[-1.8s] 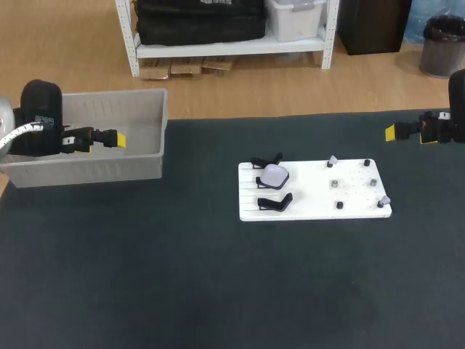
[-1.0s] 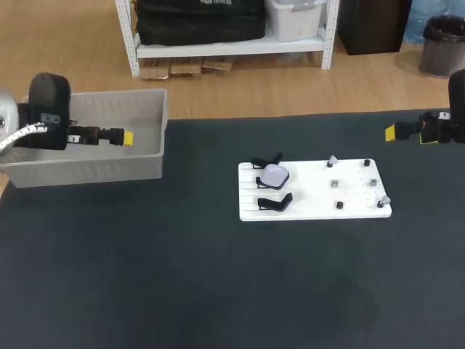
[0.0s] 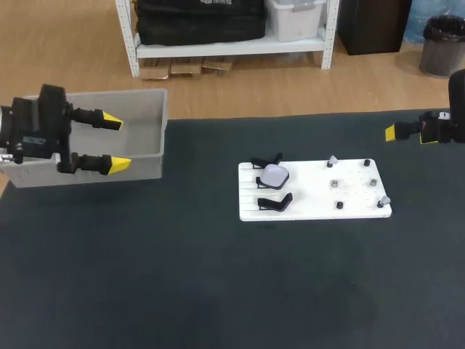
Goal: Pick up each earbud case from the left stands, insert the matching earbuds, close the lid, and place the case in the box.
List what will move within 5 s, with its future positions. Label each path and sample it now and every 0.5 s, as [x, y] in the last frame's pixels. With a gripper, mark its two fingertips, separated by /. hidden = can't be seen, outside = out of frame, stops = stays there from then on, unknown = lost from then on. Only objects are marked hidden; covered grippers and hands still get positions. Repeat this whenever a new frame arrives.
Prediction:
robot's left gripper: [121, 125]/[128, 161] [147, 136]/[151, 170] [186, 145]/[191, 178] [212, 150]/[219, 180] [219, 149]/[226, 179] [244, 157]/[250, 186] [261, 159]/[267, 187] [268, 162]/[273, 188] [271, 169]/[274, 186] [272, 174]/[275, 188] [273, 175]/[275, 186]

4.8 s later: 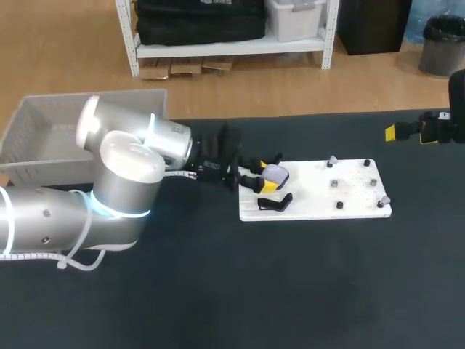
lavender earbud case: [274, 175] [272, 169] [269, 162] [269, 154] [278, 136] [290, 130] [296, 137] [296, 139] [294, 138] [285, 127] [291, 132]
robot's left gripper: [273, 174]/[275, 187] [273, 177]/[275, 184] [272, 172]/[273, 179] [267, 153]/[268, 160] [276, 133]/[277, 141] [292, 132]/[293, 140] [299, 138]/[299, 146] [299, 142]/[300, 151] [297, 143]/[298, 151] [288, 130]/[289, 138] [293, 135]/[295, 142]
robot's right gripper: [389, 138]/[421, 141] [389, 138]/[421, 141] [389, 138]/[421, 141] [387, 140]/[420, 142] [336, 149]/[369, 147] [310, 154]/[343, 150] [305, 151]/[336, 147] [306, 146]/[337, 142] [316, 143]/[348, 136] [350, 160]/[388, 150] [371, 197]/[413, 184]

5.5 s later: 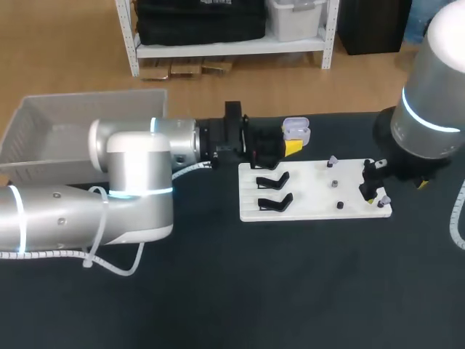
lavender earbud: [385, 201] [385, 201] [385, 201] [385, 201] [385, 201] [385, 201] [387, 198] [386, 182] [378, 164] [368, 156] [349, 146]
robot's right gripper: [372, 200]/[415, 186] [375, 217]/[416, 203] [378, 211]/[402, 202] [380, 203]/[399, 197] [379, 210]/[396, 204] [379, 209]/[394, 205] [383, 206]/[390, 204] [381, 189]/[389, 187] [371, 169]/[380, 167] [370, 167]/[379, 166] [335, 147]/[343, 148]

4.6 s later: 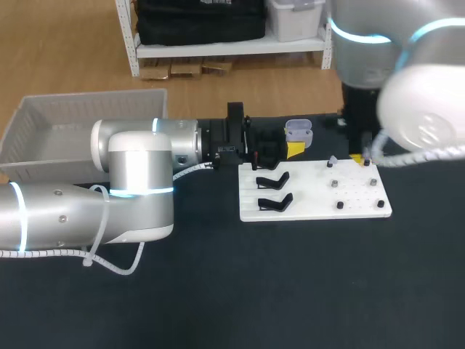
lavender earbud: [366, 155] [345, 144] [324, 133] [306, 124] [304, 126] [303, 130] [299, 129] [299, 129] stops
robot's right gripper: [364, 162]/[373, 162] [327, 144]/[335, 145] [316, 136]/[323, 137] [306, 128]/[312, 132] [306, 126]/[312, 131] [302, 134]/[309, 138] [299, 129]/[306, 133] [301, 130]/[307, 134] [302, 131]/[308, 135] stops

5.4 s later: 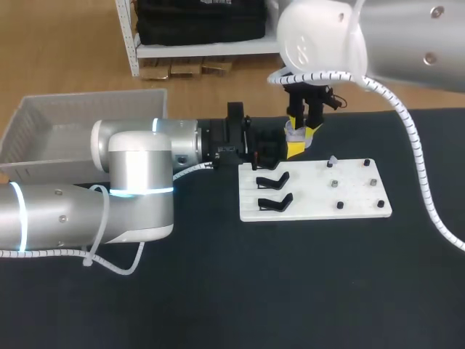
robot's right gripper: [300, 132]/[309, 137] [301, 114]/[322, 124] [313, 116]/[360, 131] [315, 117]/[361, 133] [342, 125]/[383, 139] [329, 149]/[363, 162] [323, 157]/[347, 167] [325, 161]/[343, 168] [325, 163]/[342, 170] [325, 163]/[338, 168] [325, 164]/[337, 169]

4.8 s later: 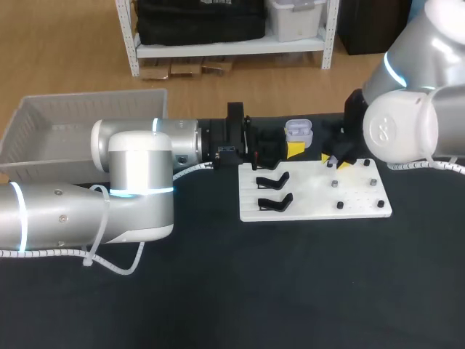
lavender earbud: [333, 161] [333, 161] [333, 160] [342, 142] [338, 121] [315, 114] [303, 121] [302, 127] [299, 132] [297, 132] [296, 133]
robot's right gripper: [325, 164]/[337, 168] [327, 166]/[336, 169] [328, 164]/[334, 166] [339, 147]/[346, 149] [334, 122]/[342, 123] [309, 117]/[315, 116] [298, 124]/[304, 122] [295, 132]/[301, 130] [297, 135]/[302, 132] stops

